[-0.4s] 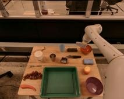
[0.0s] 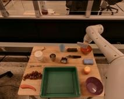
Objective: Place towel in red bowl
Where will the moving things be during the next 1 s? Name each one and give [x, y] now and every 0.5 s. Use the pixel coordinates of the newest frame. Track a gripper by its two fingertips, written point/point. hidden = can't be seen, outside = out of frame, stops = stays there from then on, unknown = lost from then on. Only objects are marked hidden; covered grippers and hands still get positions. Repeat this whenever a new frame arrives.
robot's right gripper: [84, 43]/[84, 42] [84, 44]/[85, 42] [84, 46]/[86, 40]

